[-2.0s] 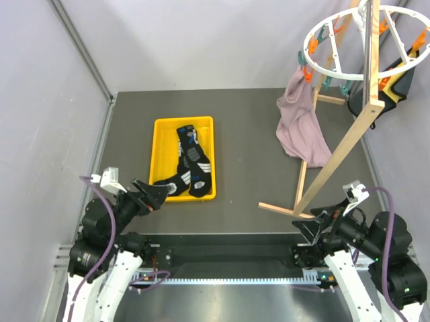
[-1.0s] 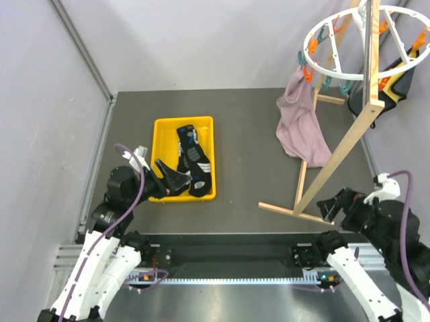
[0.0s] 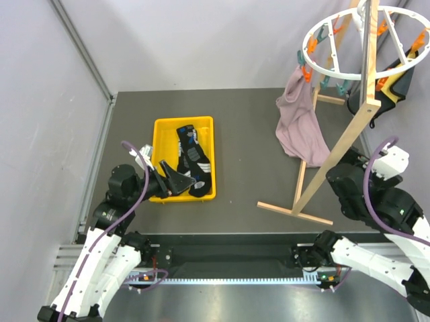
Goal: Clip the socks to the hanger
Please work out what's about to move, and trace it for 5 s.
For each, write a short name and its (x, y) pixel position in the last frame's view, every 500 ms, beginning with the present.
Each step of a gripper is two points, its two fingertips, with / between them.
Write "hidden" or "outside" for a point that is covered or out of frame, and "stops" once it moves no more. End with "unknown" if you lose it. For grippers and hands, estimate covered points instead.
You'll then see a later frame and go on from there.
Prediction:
white round clip hanger: (368, 42) (368, 42) (368, 42) (368, 42) (367, 47) stops
black and yellow cloth: (384, 88) (385, 88) (385, 88) (384, 88) (384, 90) (383, 102) (384, 99) (383, 101) (383, 94) (382, 99) (383, 99)
robot's left gripper: (184, 182)/(195, 179) (183, 184)/(193, 182) (182, 189)/(192, 185) (181, 190)/(192, 186) (182, 189)/(193, 185) (189, 186)/(189, 186) (209, 175)/(209, 175) (254, 173)/(254, 173) (275, 159)/(281, 160) (268, 148)/(278, 148) (270, 136)/(279, 137)
robot's right gripper: (340, 157)/(366, 174) (340, 167)/(359, 186) (354, 153)/(366, 176) (367, 145)/(381, 169) (319, 166)/(343, 178) (354, 183)/(357, 185) (330, 169)/(335, 171) (365, 153)/(390, 159) (353, 134)/(382, 145) (356, 122)/(382, 135) (329, 128)/(352, 140)

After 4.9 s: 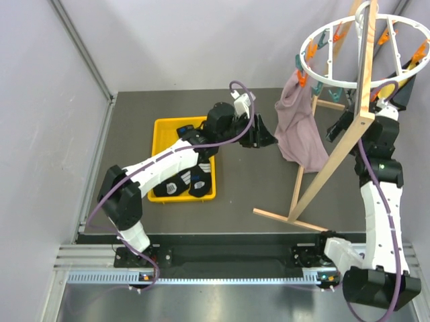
robot's left gripper: (268, 139)/(277, 140) (282, 120)/(289, 123) (285, 114)/(293, 120) (269, 125)/(278, 131) (264, 127)/(274, 134) (263, 130)/(273, 137) (262, 132)/(272, 139) (262, 133)/(272, 140) (261, 134)/(271, 140) (247, 134)/(256, 136) (199, 146)/(213, 144)
robot's right gripper: (330, 129)/(353, 140) (331, 129)/(357, 137) (330, 110)/(353, 110) (331, 98)/(352, 94) (328, 94)/(345, 88) (319, 91)/(333, 86) (317, 90)/(336, 85) (315, 88)/(332, 85) (325, 85)/(328, 85) (330, 87)/(333, 88) (326, 92)/(330, 92)

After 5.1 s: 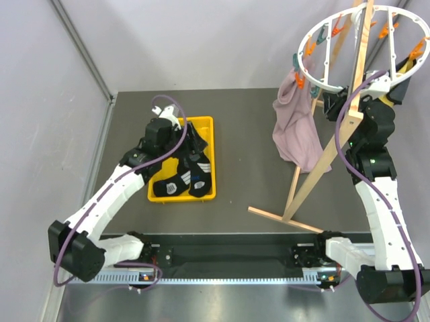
black patterned sock: (195, 161) (195, 161) (195, 161) (195, 161) (196, 161) (195, 152) (196, 161) (225, 143) (265, 147) (285, 149) (291, 151)
white round clip hanger: (364, 48) (364, 49) (363, 50) (363, 50) (363, 50) (363, 50) (363, 50) (362, 51) (360, 52) (358, 55) (357, 56)
robot's left gripper: (190, 147)/(206, 143) (167, 145)/(182, 137) (173, 142)/(183, 135) (179, 133)/(186, 128) (182, 130)/(182, 130) (178, 112)/(178, 112) (186, 132)/(186, 132) (223, 110)/(223, 110) (272, 119)/(272, 119) (294, 112)/(294, 112) (304, 122)/(304, 122)
robot's right gripper: (326, 92)/(329, 92) (323, 95)/(327, 95) (322, 96)/(325, 96) (321, 98)/(325, 98) (321, 98)/(324, 98) (321, 98)/(324, 99) (321, 98)/(324, 99) (320, 99)/(323, 99) (317, 99)/(320, 99) stops

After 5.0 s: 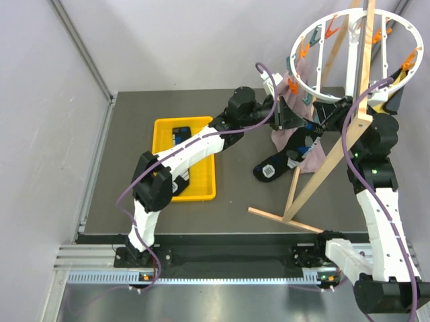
black patterned sock: (291, 152) (293, 152) (293, 152) (300, 152) (298, 151) (298, 151) (299, 152) (299, 152) stops

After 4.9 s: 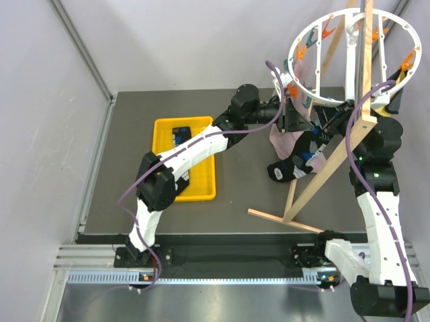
black patterned sock: (301, 154) (303, 156) (302, 155) (301, 153) (299, 148) (298, 147) (301, 146) (307, 144) (312, 145) stops
white round clip hanger: (355, 57) (355, 57) (355, 57) (354, 57) (353, 58) (356, 58) (361, 59) (365, 62) (371, 63) (371, 61) (368, 58)
wooden stand: (335, 119) (335, 119) (335, 119) (335, 119) (335, 119) (335, 119) (336, 120) (340, 120) (346, 121) stops
black and yellow cloth: (381, 102) (380, 101) (381, 101) (381, 102) (380, 102) (382, 103) (386, 104) (391, 110) (397, 114) (396, 109) (393, 102)
robot's left gripper: (314, 126)/(314, 127) (316, 130)/(316, 130) (317, 128)/(317, 128) (313, 124)/(313, 124) (313, 118)/(313, 118) (313, 118)/(313, 118) (308, 116)/(314, 119) (281, 122)/(290, 123) (245, 125)/(255, 128) (221, 135)/(231, 137) (222, 138)/(231, 140)
robot's right gripper: (316, 106)/(318, 106) (316, 106)/(318, 106) (316, 105)/(319, 105) (316, 106)/(318, 106) (315, 106)/(318, 106) (310, 109)/(319, 109) (307, 115)/(330, 116) (318, 129)/(344, 134) (321, 139)/(340, 142) (317, 133)/(336, 137) (318, 124)/(340, 132)

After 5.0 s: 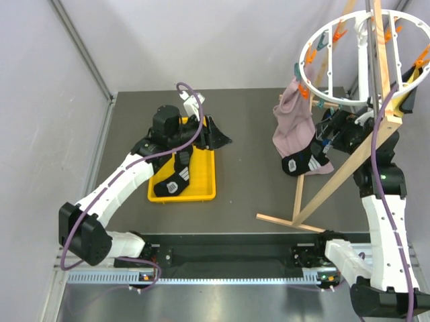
black patterned sock: (312, 144) (313, 145) (311, 145) (311, 144) (312, 145) (310, 145) (300, 147) (301, 144) (298, 139) (280, 124) (272, 122)
white round clip hanger: (368, 58) (365, 60) (364, 62) (364, 62) (364, 61) (363, 58) (358, 58) (357, 59) (365, 59) (361, 64) (357, 64)
black and yellow cloth: (393, 102) (388, 102) (388, 111) (388, 111) (388, 109) (387, 105) (382, 110) (381, 112) (382, 119) (364, 143) (350, 137)
robot's left gripper: (222, 138)/(231, 140) (226, 136)/(234, 137) (227, 136)/(235, 138) (228, 138)/(235, 140) (228, 144)/(235, 145) (235, 144)/(244, 146) (269, 137)/(283, 141) (306, 136)/(318, 143) (299, 137)/(300, 137) (281, 123)/(281, 123) (273, 119)/(273, 119)
robot's right gripper: (318, 124)/(340, 132) (313, 126)/(338, 129) (324, 124)/(352, 128) (352, 124)/(382, 136) (339, 108)/(360, 114) (313, 109)/(326, 112) (307, 107)/(318, 110) (306, 107)/(316, 110) (309, 111)/(327, 118) (326, 112)/(346, 121) (325, 107)/(334, 110)

